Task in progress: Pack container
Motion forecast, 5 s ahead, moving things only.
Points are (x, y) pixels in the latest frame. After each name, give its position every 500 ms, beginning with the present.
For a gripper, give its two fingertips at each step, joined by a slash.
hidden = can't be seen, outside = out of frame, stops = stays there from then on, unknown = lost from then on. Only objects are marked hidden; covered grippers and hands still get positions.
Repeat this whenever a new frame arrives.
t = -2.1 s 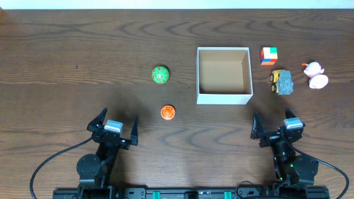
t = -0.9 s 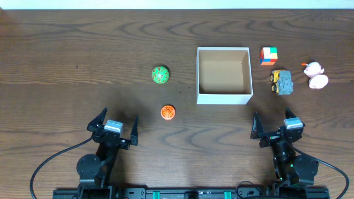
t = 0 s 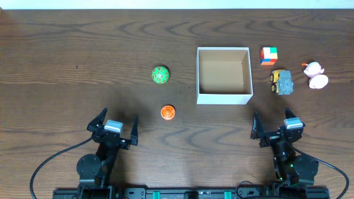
robot's right gripper: (255, 112)/(285, 108) (256, 110)/(287, 103) (258, 98)/(293, 87) (250, 77)/(277, 65) (270, 50)/(302, 42) (290, 57)/(322, 60) (284, 58)/(314, 60) (280, 68)/(308, 70) (273, 78)/(299, 80) stops

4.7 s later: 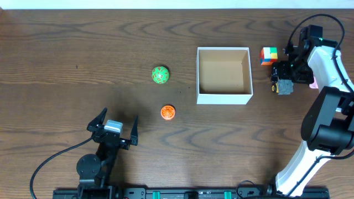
yellow and grey toy truck: (282, 82) (282, 82) (282, 82) (282, 82) (282, 82) (282, 82) (282, 82) (284, 78) (287, 72) (289, 65) (269, 60)
robot's right gripper: (272, 79)/(297, 81) (272, 79)/(296, 81) (274, 80)/(293, 81) (276, 79)/(291, 80) (273, 81)/(293, 83) (274, 83)/(292, 85) (274, 84)/(292, 86) (277, 84)/(295, 84) (279, 83)/(292, 83) (284, 64)/(298, 65) (244, 40)/(258, 37)

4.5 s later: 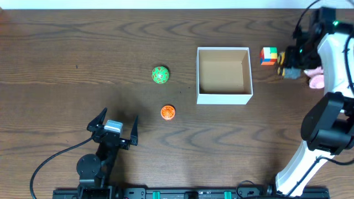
yellow and grey toy truck: (289, 65) (269, 60) (249, 55) (233, 53) (234, 57) (236, 62) (237, 67) (236, 81) (235, 85) stops
robot's right gripper: (284, 64)/(298, 65) (244, 40)/(258, 37) (228, 46)/(241, 44) (227, 55)/(240, 54) (228, 60)/(241, 60) (229, 62)/(243, 62) (231, 67)/(246, 67) (231, 65)/(246, 65) (231, 52)/(254, 51) (281, 34)/(310, 36) (267, 48)/(292, 48)

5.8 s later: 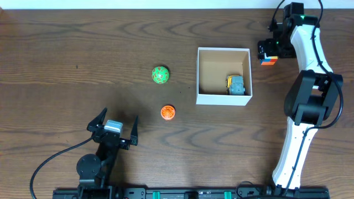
multicoloured puzzle cube: (268, 56) (270, 56) (271, 56) (261, 53) (235, 47) (224, 53) (221, 58) (220, 62) (223, 62) (223, 65) (211, 68)
robot's right gripper: (259, 57)/(283, 56) (264, 56)/(279, 56) (265, 56)/(277, 56) (268, 42)/(281, 42) (231, 45)/(242, 38) (223, 58)/(229, 47) (220, 62)/(225, 51) (220, 67)/(224, 56) (224, 66)/(227, 55) (223, 70)/(226, 57) (221, 71)/(226, 55)

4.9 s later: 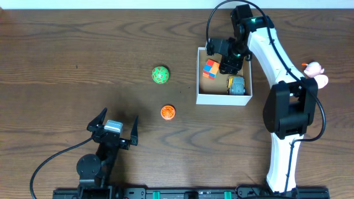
pink toy duck with hat: (316, 75) (316, 75) hidden (316, 75) (316, 75) (316, 75) (316, 75) (315, 75) (313, 75) (309, 75) (283, 39)
robot's right gripper: (221, 72)/(225, 58) (219, 58)/(232, 41) (234, 21)/(264, 4) (304, 28)/(340, 31) (296, 48)/(326, 51) (300, 70)/(328, 71) (305, 73)/(332, 76) (302, 76)/(328, 79) (309, 78)/(319, 79) (310, 75)/(314, 75) (288, 33)/(289, 33)

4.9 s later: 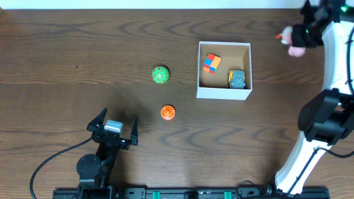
pink toy duck with hat: (292, 42) (247, 29) (235, 40) (229, 53) (222, 65) (219, 77) stops
robot's left gripper: (107, 109)/(136, 116) (107, 109)/(136, 116) (107, 109)/(136, 116) (107, 109)/(136, 116) (107, 109)/(136, 116) (107, 109)/(136, 116) (107, 109)/(136, 116) (107, 109)/(136, 116) (107, 109)/(136, 116) (116, 106)/(144, 119) (129, 83)/(153, 97)
robot's right gripper: (295, 40)/(296, 40) (250, 30)/(252, 29) (240, 40)/(242, 39) (236, 42)/(245, 37) (237, 33)/(252, 27) (278, 30)/(309, 30) (289, 48)/(316, 54) (285, 59)/(310, 67) (284, 64)/(309, 71) stops

